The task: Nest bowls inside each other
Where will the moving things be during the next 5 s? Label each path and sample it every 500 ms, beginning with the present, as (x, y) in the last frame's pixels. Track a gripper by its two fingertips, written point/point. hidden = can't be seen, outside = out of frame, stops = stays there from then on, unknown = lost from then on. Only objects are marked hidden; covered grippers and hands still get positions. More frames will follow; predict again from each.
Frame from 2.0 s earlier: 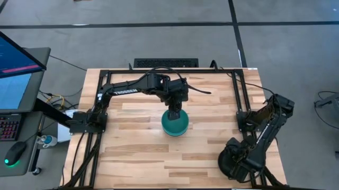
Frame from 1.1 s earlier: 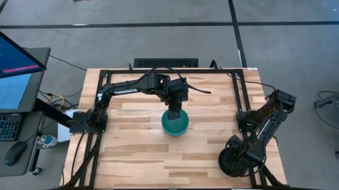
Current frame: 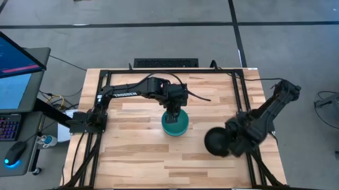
black bowl: (219, 141) (204, 130) (190, 119) (180, 117) (175, 120) (175, 121) (175, 120) (174, 121) stops
robot's left gripper: (178, 108)/(178, 110) (171, 103)/(171, 105) (161, 102)/(161, 102) (144, 100)/(144, 101) (143, 103)/(143, 103) (144, 102)/(144, 102) (144, 102)/(144, 103) (144, 103)/(144, 103) (144, 103)/(144, 103) (149, 106)/(149, 106) (126, 87)/(126, 87)
robot's right gripper: (229, 134)/(229, 134) (211, 115)/(211, 115) (198, 106)/(198, 106) (187, 107)/(187, 106) (184, 112)/(185, 112) (184, 114)/(185, 113) (185, 114)/(187, 112) (185, 120)/(187, 118) (183, 112)/(187, 108) (187, 100)/(192, 94) (217, 95)/(222, 88)

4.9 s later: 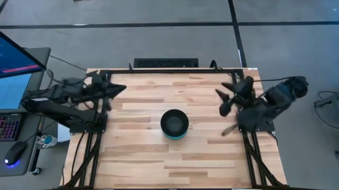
robot's left gripper: (127, 87)/(127, 87) (115, 96)/(115, 96) (113, 96)/(113, 97) (122, 98)/(122, 99) (120, 97)/(120, 98) (120, 94)/(121, 94) (120, 93)/(120, 94) (121, 94)/(121, 94) (122, 94)/(122, 95) stops
robot's right gripper: (216, 91)/(221, 84) (227, 100)/(230, 95) (223, 100)/(227, 94) (220, 97)/(225, 94) (223, 93)/(227, 90) (246, 70)/(252, 70) (250, 67)/(253, 68) (248, 66)/(248, 63) (239, 100)/(239, 96) (229, 82)/(235, 79) (234, 75)/(238, 78)

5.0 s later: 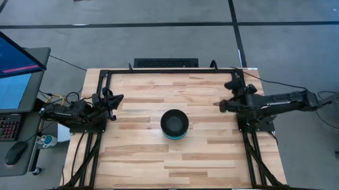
robot's right gripper: (234, 75)/(238, 78) (223, 81)/(221, 86) (233, 75)/(226, 77) (263, 70)/(256, 71) (252, 71)/(252, 73) (231, 87)/(235, 84) (233, 85)/(236, 84) (243, 77)/(240, 80) (239, 80)/(239, 79) (233, 93)/(232, 89) (232, 92)/(234, 86)

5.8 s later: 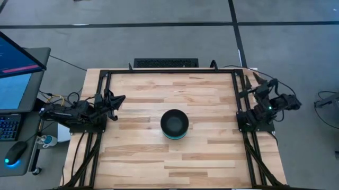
robot's right gripper: (246, 75)/(253, 72) (264, 67)/(274, 66) (269, 94)/(280, 93) (243, 94)/(252, 92) (242, 93)/(252, 91) (250, 121)/(260, 122) (214, 100)/(213, 107) (216, 117)/(217, 124) (220, 130)/(220, 130) (254, 154)/(247, 151) (254, 155)/(247, 153)

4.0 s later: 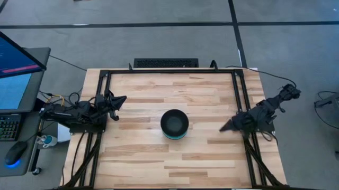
robot's right gripper: (220, 130)/(220, 130) (254, 154)/(247, 151) (254, 155)/(247, 153) (243, 156)/(237, 154) (244, 152)/(237, 147) (214, 121)/(213, 123) (212, 116)/(213, 123) (210, 107)/(210, 114) (209, 106)/(210, 113) (209, 110)/(211, 111) (208, 109)/(209, 106)

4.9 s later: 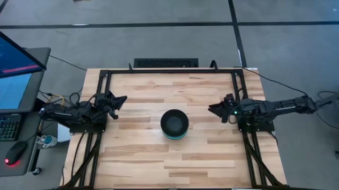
robot's right gripper: (208, 109)/(209, 106) (211, 116)/(214, 115) (213, 109)/(214, 107) (215, 106)/(216, 104) (220, 97)/(219, 94) (215, 103)/(215, 100) stops

